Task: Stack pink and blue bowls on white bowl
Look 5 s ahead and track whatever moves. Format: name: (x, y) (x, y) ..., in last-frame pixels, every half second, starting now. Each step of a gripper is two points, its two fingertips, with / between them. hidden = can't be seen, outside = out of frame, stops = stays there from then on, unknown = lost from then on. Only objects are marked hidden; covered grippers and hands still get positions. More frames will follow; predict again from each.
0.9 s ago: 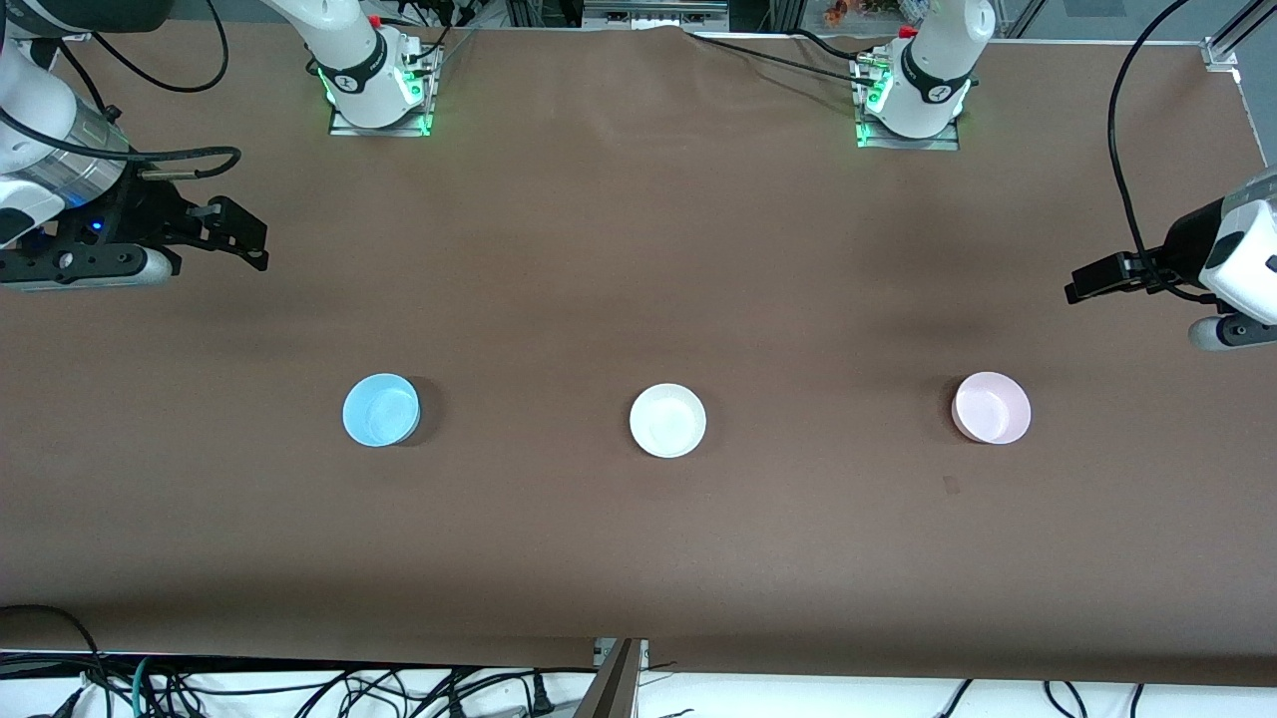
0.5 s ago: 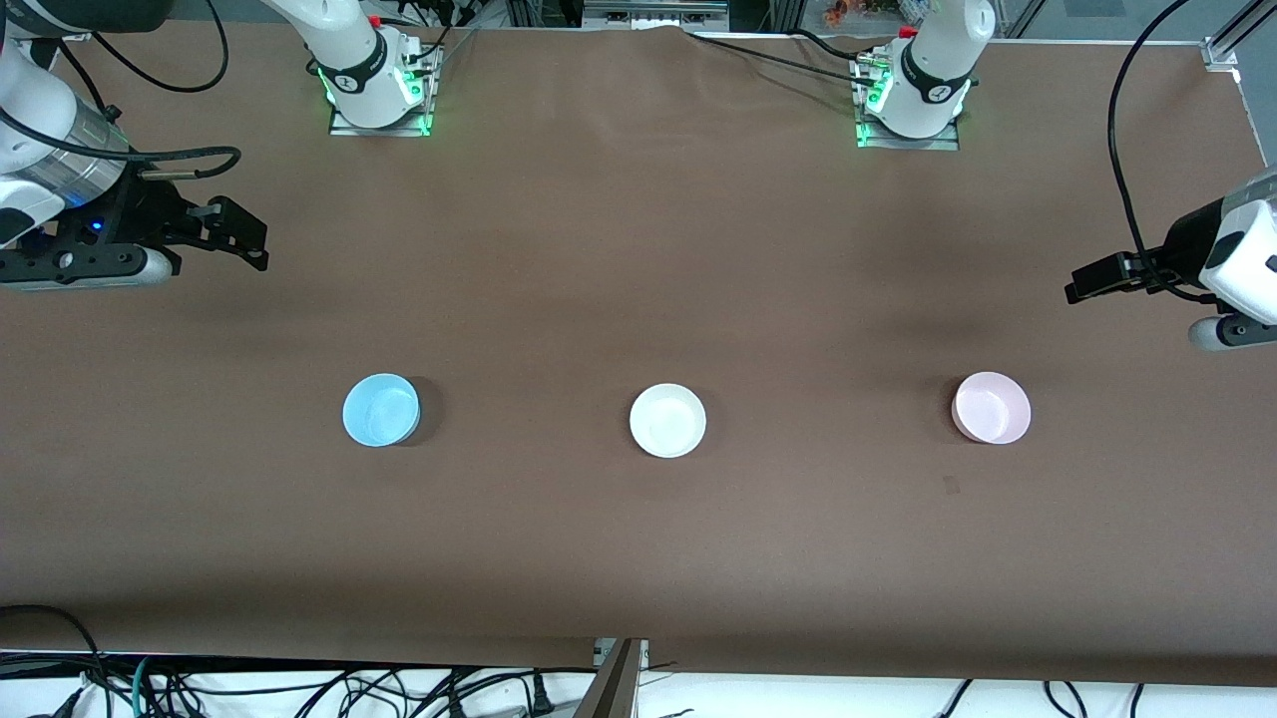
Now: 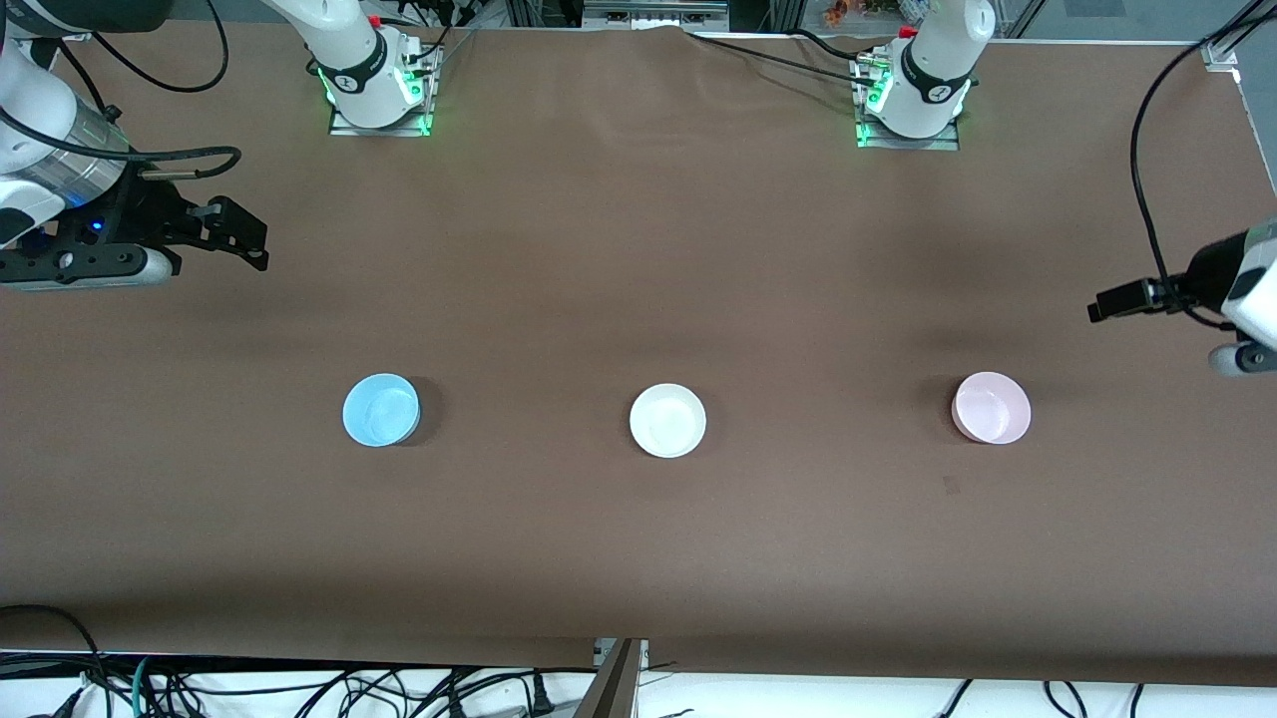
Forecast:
pink bowl: (990, 407) (990, 407) (990, 407) (990, 407) (981, 409) (928, 421) (875, 434) (748, 422) (686, 416) (670, 414) (667, 412)
blue bowl: (381, 409) (381, 409) (381, 409) (381, 409) (381, 409) (381, 409) (381, 409) (381, 409) (374, 410) (345, 394) (360, 377)
robot's left gripper: (1092, 315)/(1162, 307) (1054, 377)/(1110, 376) (1021, 407)/(1068, 411) (1011, 415)/(1047, 418) (1015, 417)/(1031, 419) (1023, 423)/(1024, 423) (922, 441)/(923, 441) (775, 423)/(777, 423) (708, 419)/(709, 419) (709, 419)/(710, 419) (697, 415)/(698, 415)
robot's right gripper: (181, 269)/(261, 265) (194, 272)/(271, 266) (237, 313)/(307, 310) (270, 371)/(333, 371) (312, 408)/(365, 407) (322, 409)/(360, 406) (330, 407)/(359, 405) (338, 406)/(352, 405) (341, 410)/(342, 410) (301, 400)/(302, 400) (298, 380)/(299, 380)

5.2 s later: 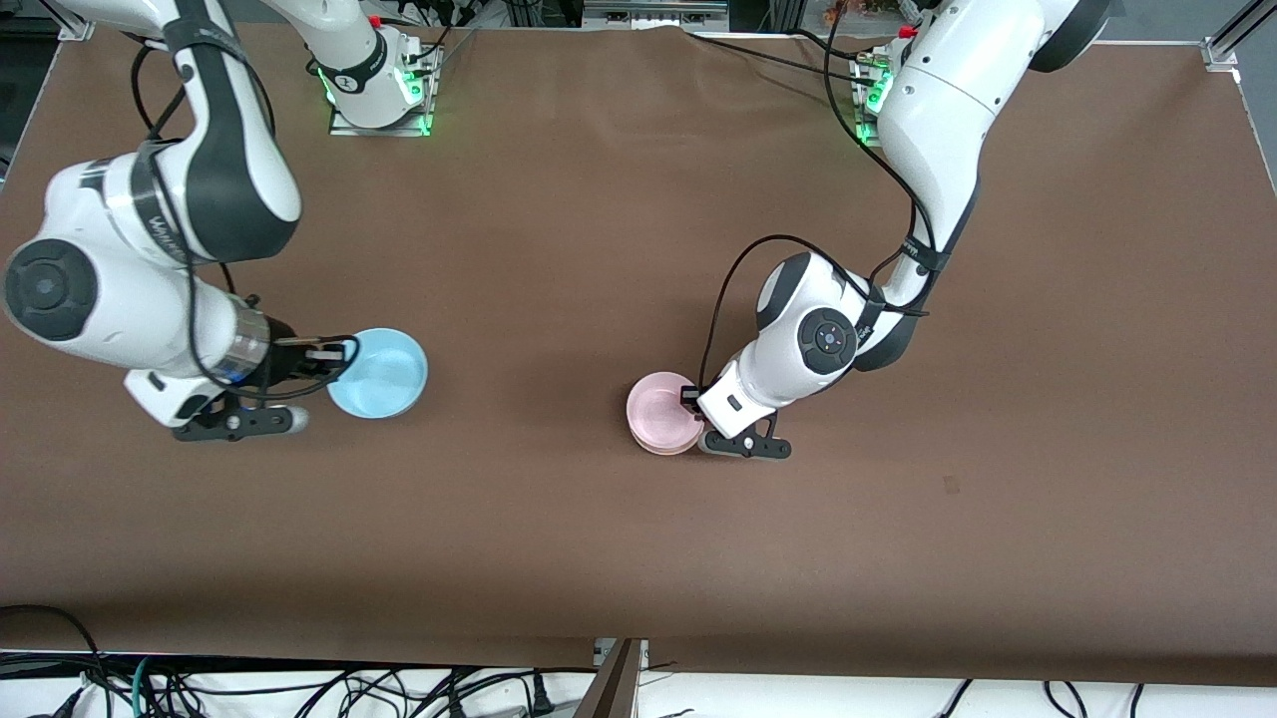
blue bowl: (377, 373) (410, 369) (429, 373) (567, 387) (657, 391) (661, 400) (665, 409) stops
robot's left gripper: (697, 415)/(698, 415) (689, 414)/(707, 416) (731, 433)/(784, 431) (965, 409)/(1021, 390) (1066, 330)/(1135, 316) (1089, 298)/(1167, 287) stops
robot's right gripper: (331, 375)/(332, 375) (361, 370)/(362, 370) (384, 373)/(385, 373) (532, 380)/(533, 380) (621, 380)/(622, 380) (626, 392)/(626, 392) (631, 399)/(632, 399) (633, 400)/(634, 401) (619, 397)/(650, 405) (575, 403)/(630, 417) (464, 390)/(527, 402)

